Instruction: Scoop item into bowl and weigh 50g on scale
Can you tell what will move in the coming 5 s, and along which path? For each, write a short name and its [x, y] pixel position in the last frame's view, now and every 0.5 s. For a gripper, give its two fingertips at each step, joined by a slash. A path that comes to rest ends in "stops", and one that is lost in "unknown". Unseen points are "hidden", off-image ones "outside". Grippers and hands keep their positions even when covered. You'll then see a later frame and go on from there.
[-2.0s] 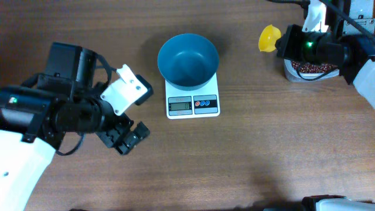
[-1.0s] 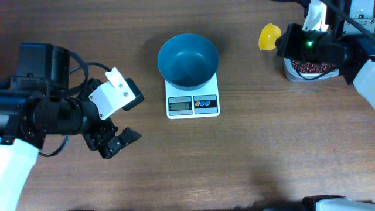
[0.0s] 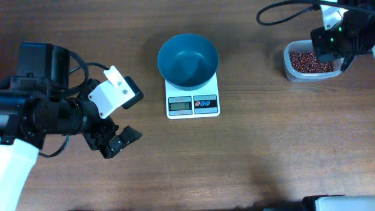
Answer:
yellow measuring scoop: hidden [331, 61] [324, 63] [318, 62] [315, 62] [314, 64] [312, 64] [313, 64] [311, 64] [318, 66] [330, 66]
robot's right gripper: [331, 47]/[332, 46] [326, 54]/[326, 54] [327, 62]/[327, 62] [319, 69]/[319, 69] [313, 68]/[313, 68] [317, 71]/[317, 71] [312, 71]/[312, 71] [315, 71]/[315, 71] [313, 70]/[313, 70] [324, 73]/[324, 73] [335, 72]/[335, 72]

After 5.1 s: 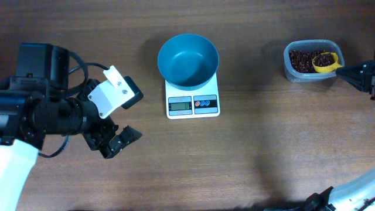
yellow measuring scoop: [333, 66] [335, 60] [339, 49] [288, 51] [237, 54] [205, 50] [204, 39] [203, 38] stops
robot's right gripper: [337, 71]/[337, 71] [339, 67]/[339, 67] [342, 58]/[342, 58] [293, 48]/[293, 48] [217, 64]/[217, 64] [214, 57]/[214, 57] [213, 47]/[213, 47] [213, 46]/[213, 45] stops

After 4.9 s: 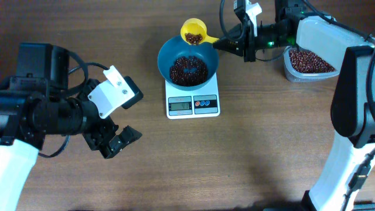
yellow measuring scoop: [203, 36] [204, 35] [207, 36] [208, 32] [213, 37] [211, 37] [209, 36] [211, 36] [213, 35] [212, 33] [207, 30]
robot's right gripper: [213, 44]/[213, 44] [213, 43]/[213, 43] [216, 44]/[216, 44] [217, 39]/[217, 39] [225, 43]/[225, 43] [222, 42]/[222, 42] [219, 43]/[219, 43] [219, 42]/[219, 42] [219, 43]/[219, 43] [223, 41]/[223, 41] [222, 38]/[222, 38]

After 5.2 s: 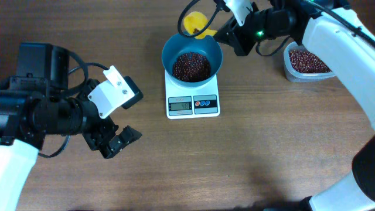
yellow measuring scoop: [206, 29] [211, 33] [250, 43] [288, 54] [316, 61] [274, 51] [231, 40] [217, 29] [212, 23] [209, 19] [253, 28]
robot's right gripper: [216, 37]/[216, 36] [220, 38]/[221, 38] [335, 39]/[335, 39] [312, 67]/[312, 67] [318, 68]/[318, 68] [333, 62]/[333, 62] [255, 41]/[255, 41] [226, 39]/[226, 39] [224, 29]/[224, 29] [221, 23]/[221, 23] [263, 15]/[263, 15]

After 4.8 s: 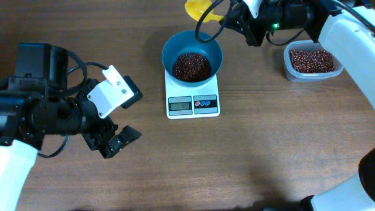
yellow measuring scoop: [209, 13] [321, 50] [317, 54] [317, 52] [271, 45] [243, 57] [310, 72] [321, 96] [300, 120] [307, 127] [309, 130]
robot's right gripper: [221, 22]/[221, 22] [326, 60]/[326, 60] [309, 70]/[309, 70] [328, 67]/[328, 67] [256, 42]/[256, 42] [224, 41]/[224, 41] [369, 59]/[369, 59] [302, 112]/[303, 112] [291, 125]/[303, 133] [312, 119]/[343, 132] [362, 11]/outside

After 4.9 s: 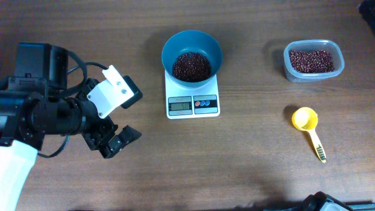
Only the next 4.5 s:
robot's left gripper: [117, 102]/[139, 135] [117, 102]/[140, 135] [117, 102]/[140, 135] [117, 102]/[140, 135] [117, 102]/[140, 135] [117, 102]/[140, 135] [117, 110]/[140, 142] [36, 165]/[93, 177] [9, 144]/[71, 144] [58, 113]/[101, 109]
robot's right gripper: [364, 6]/outside [316, 47]/[366, 31] [290, 107]/[335, 93] [270, 112]/[308, 101] [271, 108]/[310, 97] stops

